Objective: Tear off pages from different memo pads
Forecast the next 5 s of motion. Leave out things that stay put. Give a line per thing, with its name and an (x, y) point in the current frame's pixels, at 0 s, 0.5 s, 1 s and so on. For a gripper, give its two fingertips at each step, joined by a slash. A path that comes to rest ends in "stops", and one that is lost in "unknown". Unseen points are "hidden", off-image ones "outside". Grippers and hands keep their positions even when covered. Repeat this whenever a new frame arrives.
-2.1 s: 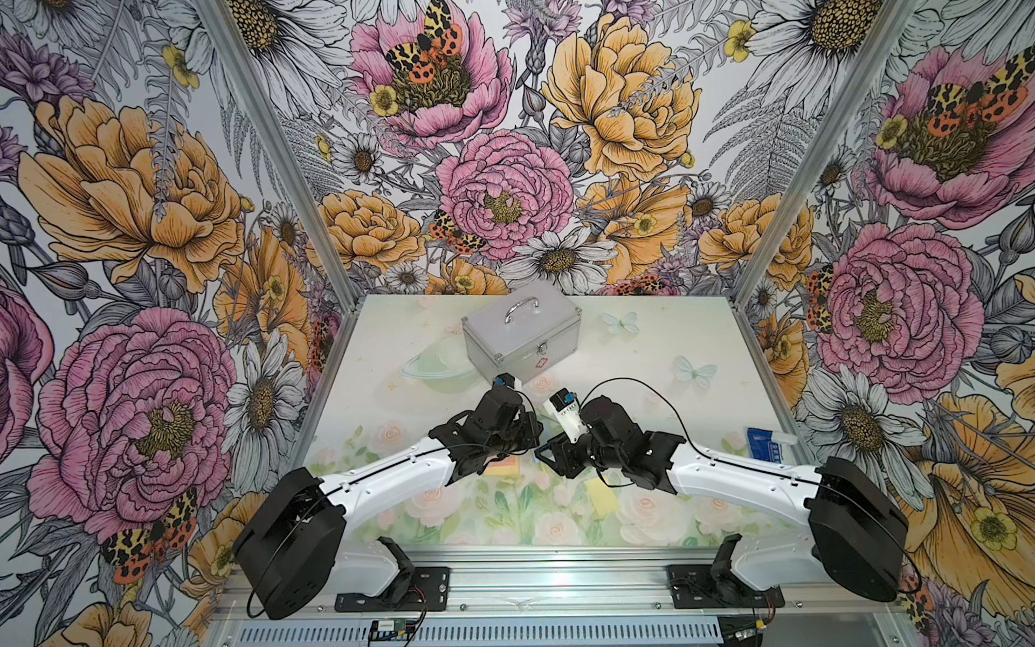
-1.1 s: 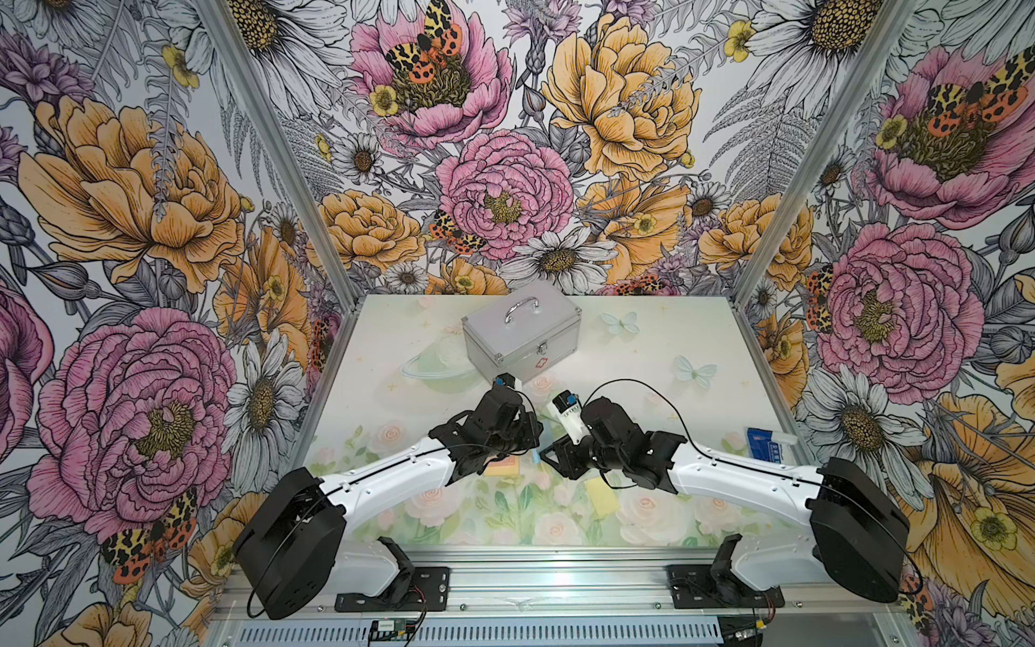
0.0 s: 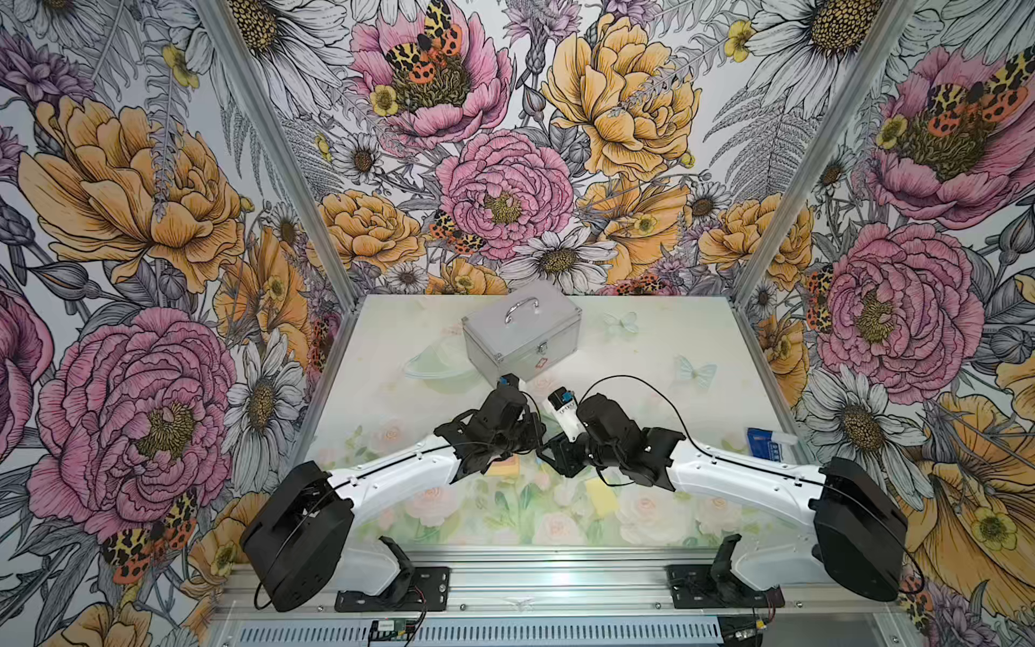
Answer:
blue memo pad: (550, 451) (550, 451) (550, 451) (550, 451) (550, 451) (550, 452) (553, 457) (556, 462) (564, 467) (579, 464) (584, 461)
left gripper: (542, 442)/(537, 448) (542, 442)/(537, 448) (542, 442)/(537, 448) (542, 442)/(537, 448) (543, 442)/(539, 448) (545, 441)/(540, 448) (551, 438)/(546, 446) (545, 440)/(540, 448) (561, 450)/(555, 458) (572, 453)/(566, 461) (574, 453)/(568, 461)
right gripper: (537, 450)/(543, 456) (539, 450)/(545, 456) (541, 450)/(547, 457) (544, 451)/(549, 458) (541, 454)/(547, 461) (545, 452)/(552, 461) (556, 450)/(565, 469) (570, 457)/(576, 473) (581, 455)/(587, 469) (592, 451)/(598, 464) (600, 451)/(606, 464)

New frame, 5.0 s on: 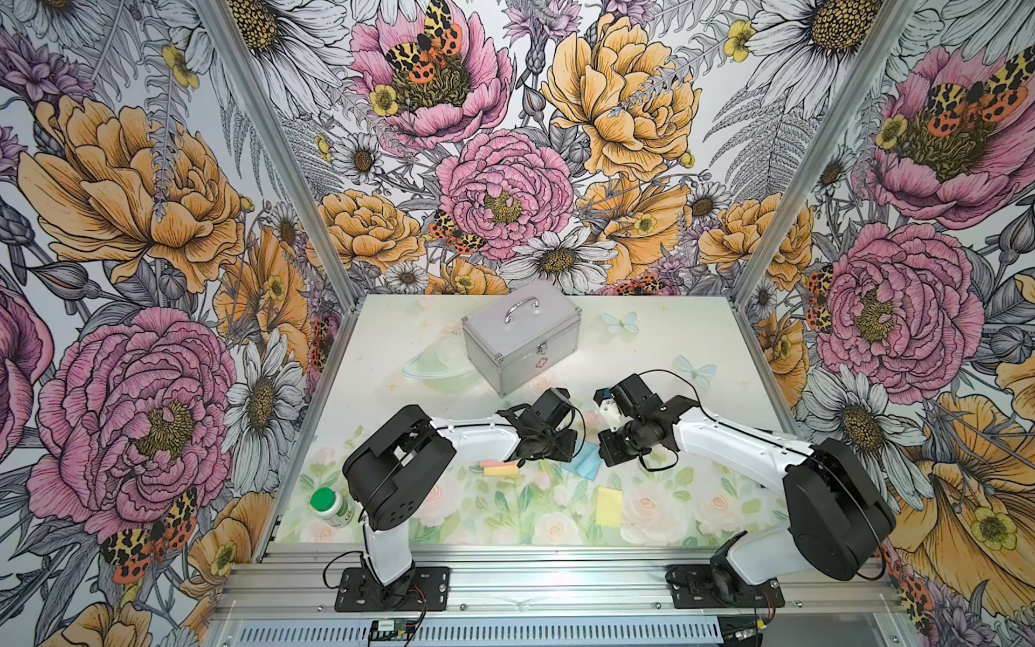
blue memo pad: (584, 461) (607, 453) (589, 446) (581, 447) (587, 455) (581, 469) (585, 476) (561, 484) (564, 481) (566, 477) (563, 468)
left gripper: (574, 453)/(568, 461) (559, 450)/(554, 458) (550, 435)/(541, 452) (550, 442)/(533, 466) (556, 467)/(530, 493) (545, 446)/(563, 482) (550, 455)/(571, 492) (558, 455)/(571, 492) (560, 459)/(569, 485) (563, 464)/(567, 479) (560, 465)/(562, 470)
right gripper: (600, 451)/(606, 464) (619, 450)/(624, 464) (598, 438)/(604, 447) (590, 436)/(597, 443) (597, 442)/(605, 450) (597, 458)/(605, 467) (603, 466)/(611, 477) (610, 476)/(618, 485) (612, 473)/(620, 483) (615, 471)/(623, 480) (622, 466)/(629, 476)

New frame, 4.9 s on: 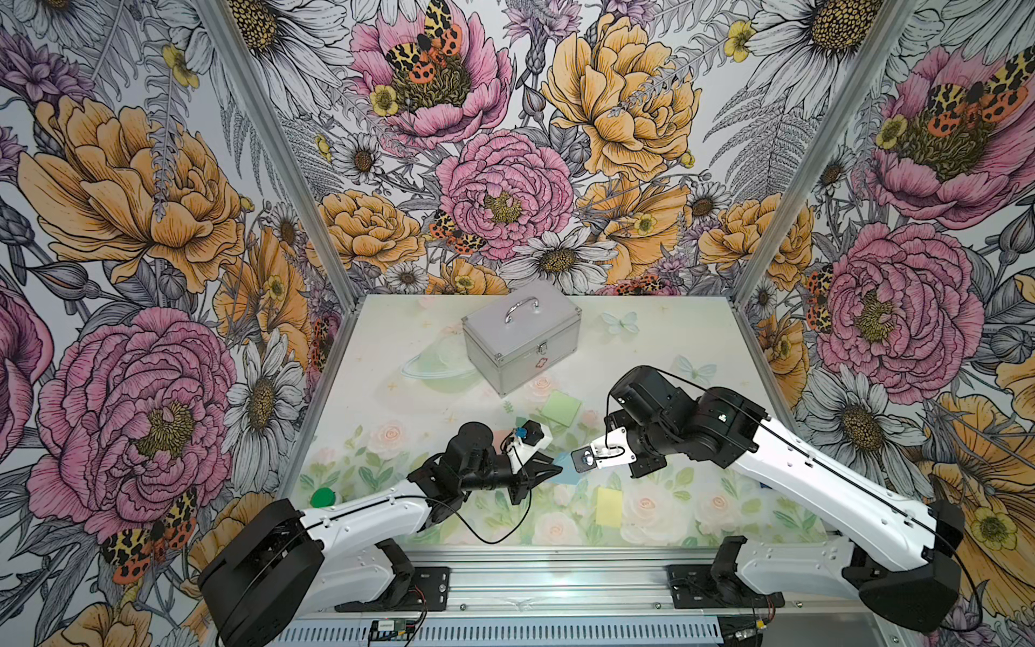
blue memo pad: (563, 469) (565, 462) (556, 438) (549, 437) (550, 440) (520, 423) (477, 406) (461, 406) (446, 406) (500, 415) (538, 439)
blue memo page: hidden hidden hidden hidden hidden (589, 414) hidden hidden hidden (560, 510) (560, 510)
left gripper: (561, 466)/(563, 471) (557, 460)/(559, 465) (545, 439)/(546, 444) (543, 436)/(545, 441) (545, 437)/(547, 442) (517, 422)/(518, 427) (475, 408)/(475, 413) (459, 410)/(461, 414) (443, 412)/(446, 415) (492, 419)/(494, 423) (525, 443)/(527, 447)
right gripper: (626, 467)/(632, 477) (607, 462)/(613, 470) (582, 467)/(590, 477) (568, 461)/(575, 471) (569, 458)/(572, 467) (587, 454)/(591, 464) (575, 479)/(583, 489) (558, 494)/(575, 505) (542, 508)/(568, 521) (558, 452)/(580, 477) (556, 435)/(550, 458)

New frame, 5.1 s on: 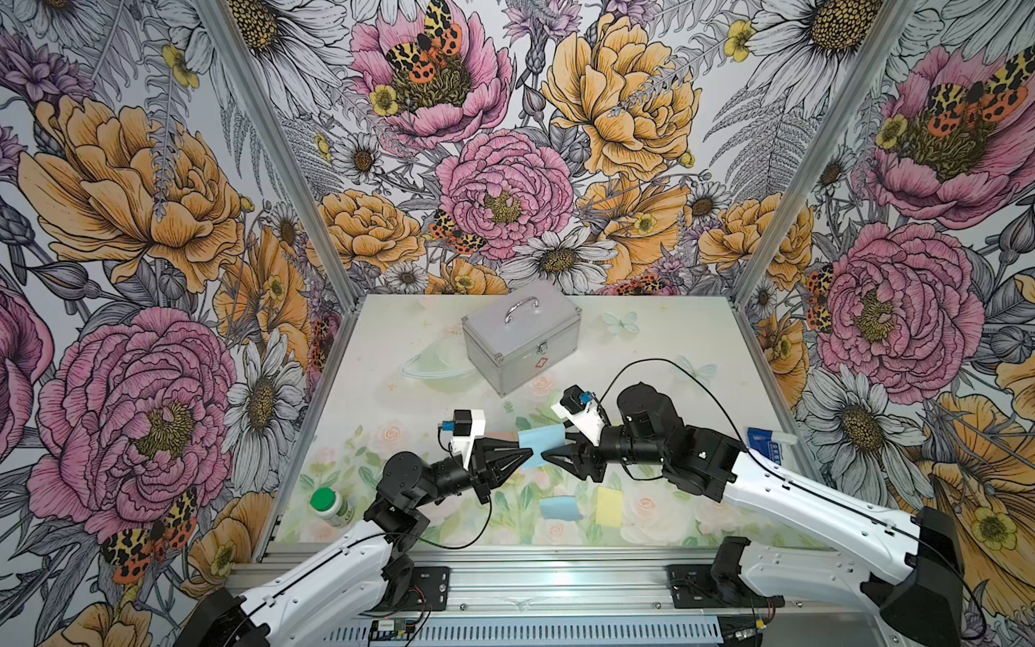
blue memo pad: (543, 445) (583, 379) (616, 391) (630, 397) (632, 398) (632, 398) (632, 398) (632, 398) hidden hidden (632, 398)
left gripper: (530, 448)/(532, 453) (491, 413)/(521, 441) (462, 414)/(496, 432) (456, 414)/(492, 430) (457, 414)/(493, 428) (457, 414)/(492, 426) (456, 414)/(492, 425) (456, 414)/(492, 425) (456, 414)/(493, 426) (460, 416)/(499, 429) (465, 415)/(505, 431)
right gripper: (555, 435)/(542, 456) (583, 387)/(589, 393) (616, 391)/(620, 399) (629, 388)/(634, 397) (602, 378)/(612, 392) (572, 395)/(587, 409) (550, 415)/(568, 428) (549, 421)/(571, 434) (551, 428)/(575, 441) (566, 422)/(589, 438) (562, 408)/(583, 424)

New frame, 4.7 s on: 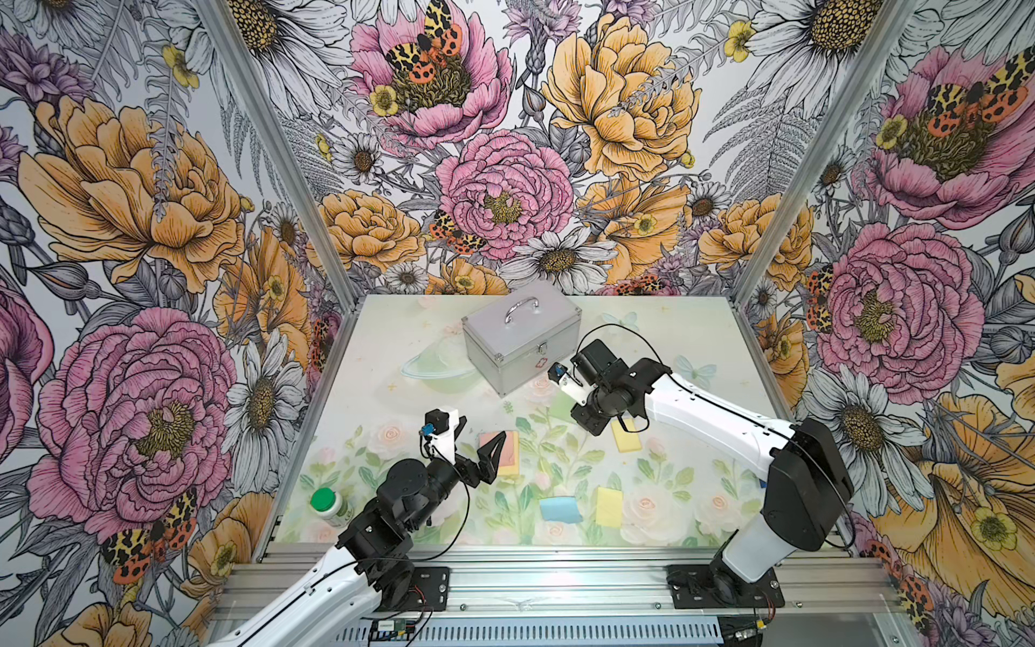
left gripper: (466, 417)/(505, 432) (464, 414)/(505, 430) (467, 416)/(508, 432) (469, 415)/(510, 431) (517, 420)/(546, 432) (575, 441)/(588, 452) (588, 455)/(598, 465) (583, 452)/(595, 462) (581, 444)/(594, 452) (576, 442)/(589, 450) (572, 438)/(585, 446)
right gripper: (572, 416)/(595, 435) (555, 403)/(574, 417) (563, 408)/(581, 419) (562, 426)/(582, 436) (584, 417)/(604, 435) (640, 398)/(649, 431) (664, 395)/(667, 433) stops

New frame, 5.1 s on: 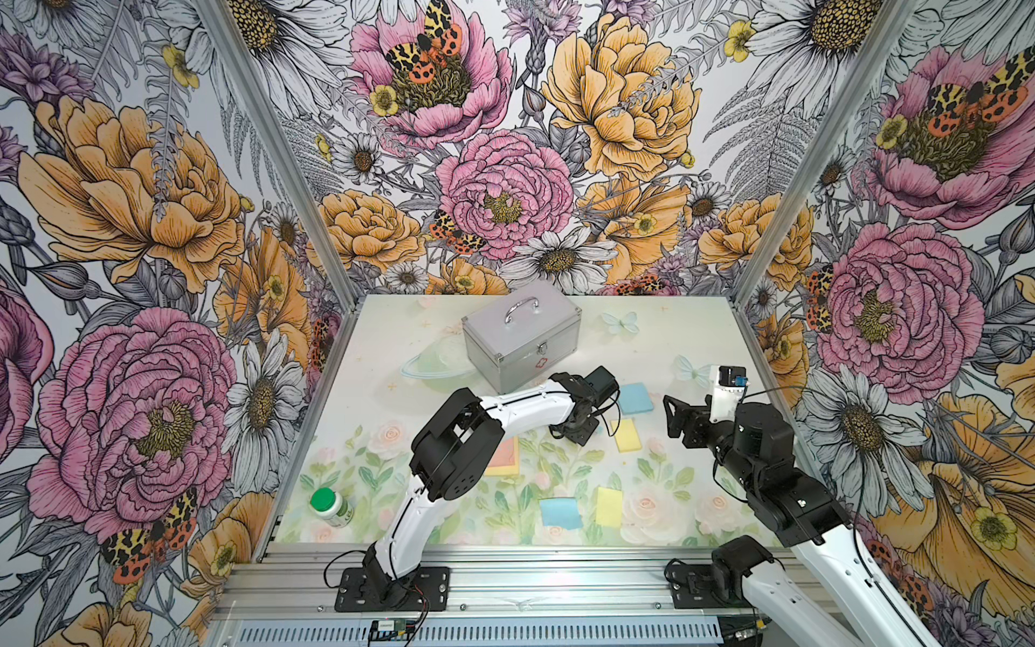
left gripper: (571, 437)/(584, 445) (561, 432)/(576, 440) (564, 437)/(577, 445) (554, 429)/(567, 436) (544, 422)/(557, 427) (535, 415)/(548, 420) stops
right gripper: (666, 396)/(670, 435) (660, 398)/(665, 435) (650, 403)/(658, 437) (620, 403)/(628, 429) (590, 403)/(597, 422) (565, 401)/(572, 414) (560, 391)/(568, 406) (550, 380)/(558, 396) (561, 389)/(570, 403) stops

